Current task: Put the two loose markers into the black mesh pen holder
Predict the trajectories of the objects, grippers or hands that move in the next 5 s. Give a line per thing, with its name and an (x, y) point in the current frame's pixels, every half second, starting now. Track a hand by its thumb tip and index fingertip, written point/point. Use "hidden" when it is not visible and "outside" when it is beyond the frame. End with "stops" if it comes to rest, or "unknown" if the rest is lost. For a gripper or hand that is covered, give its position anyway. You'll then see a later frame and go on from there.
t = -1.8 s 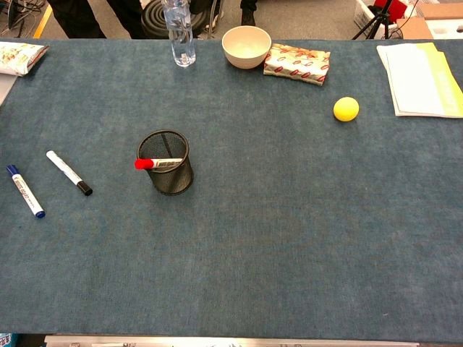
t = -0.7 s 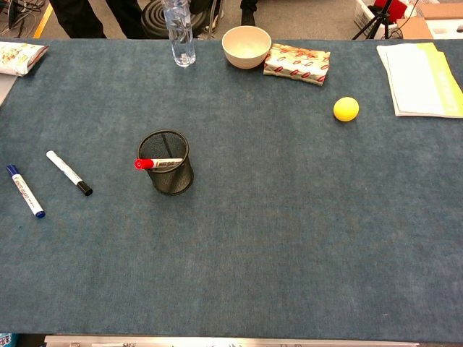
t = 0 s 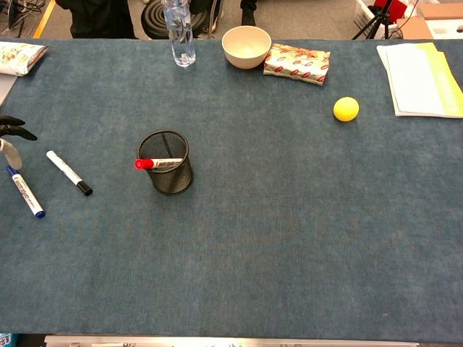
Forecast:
blue-capped marker: (25, 191) (25, 191) (25, 191) (25, 191) (25, 191) (22, 193) (20, 194) (20, 192) (21, 180) (40, 161) (82, 147)
five-fingered robot hand: (0, 182)/(19, 168) (14, 190)/(34, 175) (14, 202)/(35, 189) (19, 206)/(36, 193) (24, 209)/(37, 197) (25, 209)/(34, 200) (27, 209)/(32, 201) (28, 207)/(32, 198) (25, 192)/(28, 181) (41, 171)/(44, 158) (82, 155)/(85, 141)

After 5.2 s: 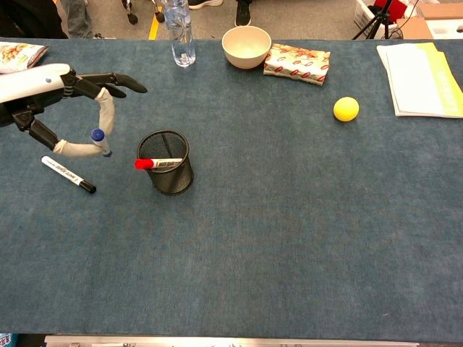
blue-capped marker: (101, 143) (134, 142) (158, 152) (175, 155) stops
five-fingered robot hand: (102, 149)/(104, 135) (136, 145)/(139, 130) (154, 144)/(166, 125) (139, 138)/(169, 95) (79, 128)/(98, 112) (54, 156)/(73, 144) (65, 178)/(86, 167) (67, 183)/(86, 173) (70, 186)/(87, 178) (74, 188)/(86, 181) (77, 188)/(85, 183)

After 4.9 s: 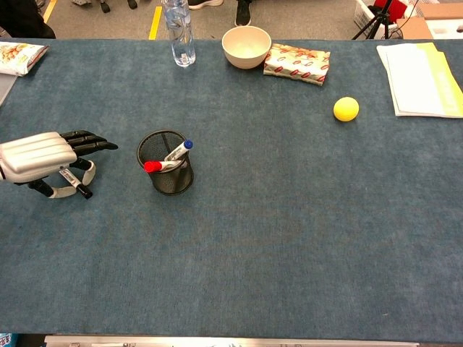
black-capped marker: (69, 176) (69, 170) (71, 151) (97, 135) (124, 123) (147, 125) (160, 133) (167, 147) stops
five-fingered robot hand: (77, 189)/(85, 184) (78, 184)/(86, 178) (72, 157)/(80, 150) (97, 137)/(106, 128) (124, 123)/(133, 113) (148, 123)/(157, 114) (161, 131)/(170, 122) (148, 131)/(175, 103) (78, 118)/(101, 80) (5, 117)/(19, 74) outside

